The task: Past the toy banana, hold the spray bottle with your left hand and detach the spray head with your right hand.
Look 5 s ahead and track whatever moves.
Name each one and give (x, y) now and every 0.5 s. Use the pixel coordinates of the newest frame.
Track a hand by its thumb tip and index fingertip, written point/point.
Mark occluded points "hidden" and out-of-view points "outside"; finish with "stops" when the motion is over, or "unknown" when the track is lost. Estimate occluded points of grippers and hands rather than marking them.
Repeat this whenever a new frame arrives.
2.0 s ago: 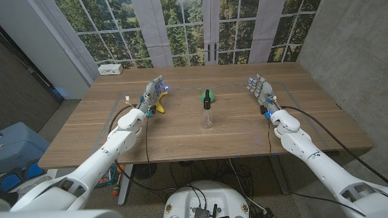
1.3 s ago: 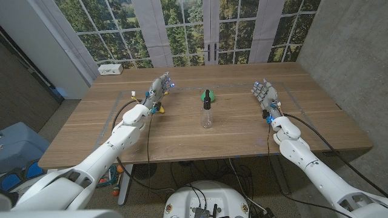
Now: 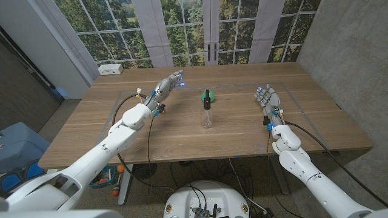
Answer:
left robot hand: (184, 84)/(182, 71) (183, 88)/(182, 75) (183, 93)/(182, 80) (185, 99)/(184, 87) (188, 105)/(187, 91) (195, 109)/(192, 91) (198, 116)/(197, 93) (202, 117)/(201, 95) (206, 117)/(206, 98) (210, 119)/(211, 104) (212, 118)/(215, 107)

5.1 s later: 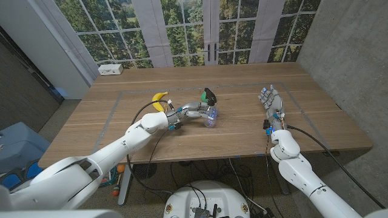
clear plastic spray bottle: (210, 116) (210, 113) (209, 109) (209, 107) (210, 105) stops
black spray head with tube: (210, 97) (211, 93) (211, 89) (213, 87) (215, 86) (218, 85) stops
left robot hand: (213, 118)/(215, 107) (213, 115)/(214, 104) (213, 112)/(213, 100) (213, 109)/(213, 97) (213, 107)/(214, 94) stops
right robot hand: (264, 88)/(272, 85) (263, 86)/(269, 83) (261, 83)/(266, 80) (257, 81)/(260, 78) (252, 80)/(253, 76) (246, 79)/(246, 74) (238, 80)/(239, 74) (230, 80)/(231, 75) (222, 82)/(225, 75) (218, 86)/(220, 77) (220, 90)/(216, 79)

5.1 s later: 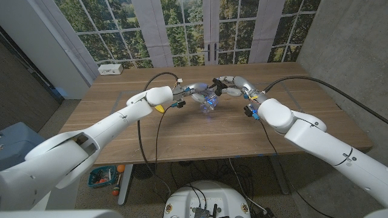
right robot hand: (221, 90)/(215, 79) (225, 89)/(220, 78) (228, 84)/(223, 77) (233, 80)/(229, 75) (231, 83)/(232, 75) (228, 89)/(232, 79) (228, 88)/(232, 80) (227, 82)/(233, 78) (230, 79)/(232, 80) (235, 80)/(233, 79) (233, 81)/(229, 82)

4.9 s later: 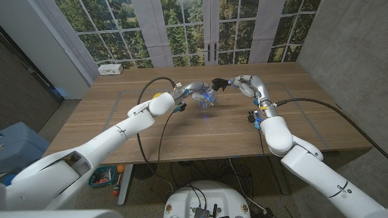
right robot hand: (233, 81)/(229, 82) (229, 84)/(227, 82) (225, 87)/(225, 82) (221, 90)/(222, 82) (216, 91)/(218, 82) (213, 84)/(213, 82) (215, 78)/(214, 79) (220, 75)/(221, 72) (223, 73)/(226, 73) (227, 73)/(228, 79) (230, 71)/(230, 80)

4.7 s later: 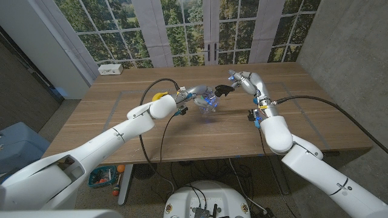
clear plastic spray bottle: (210, 103) (210, 102) (211, 102) (212, 102) (211, 103) (210, 103) (209, 101) (209, 99) (210, 97) stops
black spray head with tube: (223, 90) (223, 89) (223, 88) (223, 87) (222, 87) (220, 88) (223, 90) (226, 89) (225, 83) (223, 79) (223, 79)
left robot hand: (215, 110)/(215, 93) (216, 110)/(215, 93) (217, 109)/(216, 92) (217, 109)/(216, 92) (216, 111)/(216, 93) (215, 110)/(215, 93) (214, 108)/(214, 91) (214, 106)/(213, 90) (213, 101)/(213, 86) (212, 96)/(212, 84) (211, 95)/(213, 83)
right robot hand: (230, 71)/(230, 78) (230, 71)/(230, 82) (231, 70)/(229, 85) (230, 67)/(228, 85) (225, 66)/(226, 81) (218, 67)/(218, 84) (215, 69)/(214, 87) (219, 70)/(218, 85) (222, 74)/(227, 69) (221, 78)/(229, 67) (220, 79)/(228, 70)

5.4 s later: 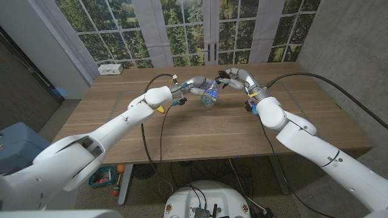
clear plastic spray bottle: (210, 94) (211, 94) (211, 95) (210, 95) (210, 96) (210, 96) (209, 96) (208, 95) (201, 93) (192, 92) (186, 91)
black spray head with tube: (222, 78) (223, 76) (226, 73) (231, 70) (237, 66) (243, 64) (249, 63) (251, 63) (253, 66) (255, 72) (256, 77)
left robot hand: (211, 94)/(213, 83) (211, 94)/(213, 83) (211, 95)/(213, 83) (210, 95)/(213, 84) (210, 96)/(212, 84) (210, 96)/(212, 85) (209, 97)/(211, 85) (208, 96)/(209, 84) (204, 95)/(200, 83) (198, 94)/(190, 83) (193, 92)/(182, 82)
right robot hand: (219, 80)/(227, 71) (219, 76)/(226, 69) (222, 73)/(230, 66) (227, 69)/(235, 62) (234, 65)/(241, 59) (241, 62)/(250, 56) (246, 60)/(256, 55) (250, 61)/(259, 56) (252, 64)/(261, 62) (256, 68)/(263, 69) (259, 73)/(265, 76)

